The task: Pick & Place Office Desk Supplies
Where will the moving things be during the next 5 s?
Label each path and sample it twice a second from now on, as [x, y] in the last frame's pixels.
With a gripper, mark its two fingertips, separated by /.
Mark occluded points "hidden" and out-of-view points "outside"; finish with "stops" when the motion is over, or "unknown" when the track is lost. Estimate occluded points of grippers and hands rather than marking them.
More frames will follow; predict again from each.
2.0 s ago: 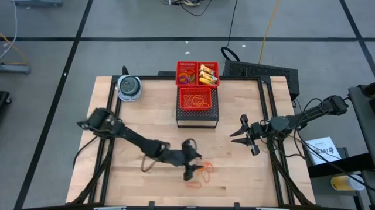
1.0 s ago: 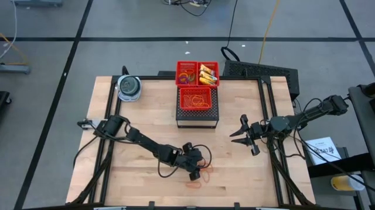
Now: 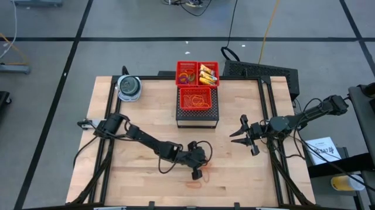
orange rubber band: [205, 166] [203, 166] [199, 165] [198, 164] [198, 164] [198, 164] [198, 164] [198, 163] [198, 157] [195, 136] [191, 115]
robot's left gripper: [207, 162]/[207, 162] [205, 161]/[205, 161] [193, 164]/[193, 165] [198, 158]/[199, 165] [197, 157]/[199, 165] [196, 158]/[198, 165] [197, 160]/[198, 164] [198, 161]/[198, 161] [202, 153]/[202, 153] [196, 112]/[196, 112] [191, 89]/[192, 90]

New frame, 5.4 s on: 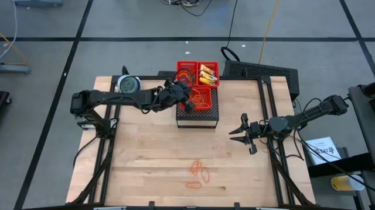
orange rubber band: [196, 167] [196, 167] [196, 167] [196, 167] [197, 167] [197, 167] [197, 167] [197, 166] [195, 162] [198, 159] [202, 153]
robot's left gripper: [190, 89]/[191, 90] [189, 91]/[194, 98] [196, 127]/[198, 137] [194, 160]/[193, 171] [190, 162]/[192, 172] [188, 159]/[190, 168] [189, 163]/[189, 163] [190, 162]/[190, 162] [193, 155]/[193, 155] [196, 152]/[196, 152] [202, 149]/[202, 149]

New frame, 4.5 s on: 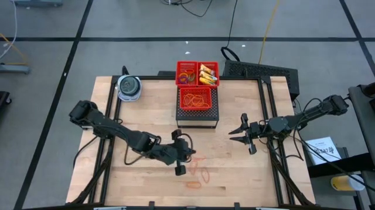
orange rubber band: [198, 159] [201, 154] [209, 133] [199, 106] [186, 104] [173, 99] [176, 97] [191, 96] [194, 97] [194, 99] [194, 100]
robot's left gripper: [195, 152]/[195, 152] [202, 149]/[202, 149] [207, 129]/[207, 129] [196, 101]/[196, 101] [184, 100]/[184, 100] [162, 93]/[162, 93] [176, 89]/[176, 89] [189, 91]/[189, 92] [190, 93]/[190, 94] [189, 93]/[191, 96] [191, 98]/[195, 106]

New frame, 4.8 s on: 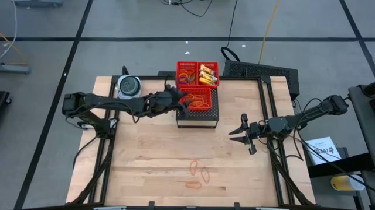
orange rubber band: [193, 167] [193, 167] [193, 167] [193, 167] [193, 167] [194, 167] [195, 164] [196, 159] [195, 155] [186, 146] [187, 125]
robot's left gripper: [189, 93]/[194, 100] [193, 119]/[195, 128] [192, 150]/[193, 159] [194, 157]/[195, 166] [193, 158]/[193, 166] [192, 160]/[192, 164] [193, 162]/[193, 162] [195, 158]/[195, 158] [195, 150]/[195, 150] [186, 142]/[186, 142] [187, 119]/[187, 119]

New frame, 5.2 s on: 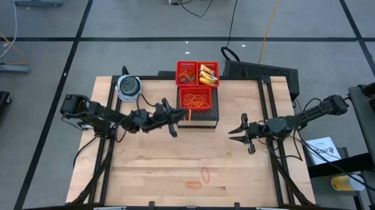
orange rubber band: [188, 116] [189, 101] stops
orange rubber band: [205, 175] [205, 175] [205, 175] [205, 175] [205, 175] [205, 175] [205, 175] [205, 175] [205, 175] [207, 171] [207, 166]
robot's left gripper: [188, 111]/[188, 111] [188, 97]/[188, 97] [187, 94]/[188, 95] [186, 92]/[187, 93] [186, 93]/[189, 98] [185, 92]/[189, 99] [185, 93]/[189, 99] [185, 93]/[189, 99] [185, 93]/[189, 99] [187, 95]/[190, 101] [184, 109]/[184, 118]
robot's right gripper: [229, 137]/[229, 133] [229, 137]/[229, 133] [229, 137]/[229, 133] [229, 137]/[229, 133] [229, 137]/[229, 133] [229, 137]/[229, 134] [216, 157]/[215, 153] [205, 170]/[203, 163] [205, 169]/[203, 164] [205, 165]/[205, 165] [203, 159]/[203, 159]

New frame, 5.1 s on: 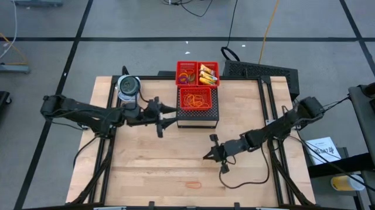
orange rubber band: [207, 164] [204, 145] [200, 115] [202, 103] stops
robot's left gripper: [179, 110]/[181, 118] [173, 114]/[174, 123] [173, 115]/[174, 123] [173, 115]/[174, 123] [173, 115]/[174, 123] [173, 115]/[174, 123] [173, 113]/[174, 122] [174, 113]/[175, 121] [175, 119]/[176, 127] [188, 148]/[187, 158] [196, 172]/[195, 182]
robot's right gripper: [203, 158]/[203, 158] [200, 140]/[200, 140] [198, 109]/[198, 109] [201, 94]/[201, 94] [201, 92]/[201, 91] [201, 93]/[202, 89] [225, 114]/[223, 109] [239, 120]/[237, 116] [239, 125]/[238, 121] [236, 126]/[235, 123] [236, 127]/[235, 123]

